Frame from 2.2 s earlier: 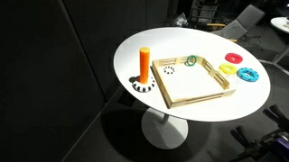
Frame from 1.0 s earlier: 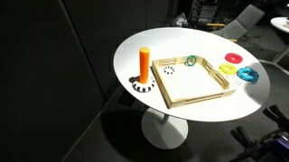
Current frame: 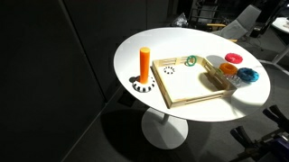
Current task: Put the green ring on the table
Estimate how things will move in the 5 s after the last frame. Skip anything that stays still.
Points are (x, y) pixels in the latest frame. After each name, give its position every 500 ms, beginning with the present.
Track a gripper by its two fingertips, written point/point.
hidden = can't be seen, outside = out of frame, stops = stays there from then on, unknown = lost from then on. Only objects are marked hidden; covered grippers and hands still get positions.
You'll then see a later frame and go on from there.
gripper: (260, 34)/(254, 38) (255, 34)/(247, 38) (232, 42)/(223, 47) (216, 50)/(208, 56) (206, 54)/(197, 60) (199, 57)/(191, 61) (195, 61)/(186, 65) (191, 62)/(182, 66) (189, 62)/(181, 67) (190, 61)/(183, 66) (188, 64)/(185, 66)

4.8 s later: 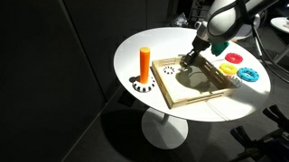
green ring: (188, 61) (186, 61) (186, 61) (189, 61) (189, 58) (188, 57) (186, 58) (184, 60) (184, 65) (182, 68) (183, 69)
gripper: (189, 63)/(184, 67) (187, 65)/(187, 65) (187, 65)/(187, 65) (188, 62)/(185, 64) (191, 57)/(184, 63) (190, 58)/(184, 64) (187, 61)/(186, 62) (185, 59)/(185, 59) (187, 52)/(187, 52) (192, 53)/(189, 55) (195, 56)/(188, 60)

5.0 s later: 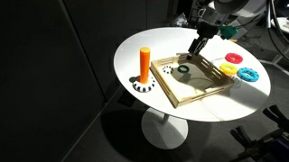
green ring: (183, 69) (183, 69) (183, 69) (183, 69) (183, 69) (183, 69) (183, 67) (188, 60) (206, 52) (216, 58) (214, 60)
gripper: (195, 56)/(188, 60) (195, 60)/(188, 65) (193, 63)/(188, 69) (190, 62)/(185, 70) (187, 64)/(182, 72) (185, 66)/(181, 73) (185, 65)/(182, 72) (189, 57)/(185, 63) (207, 50)/(203, 55) (232, 49)/(226, 56) (244, 60)/(239, 65)

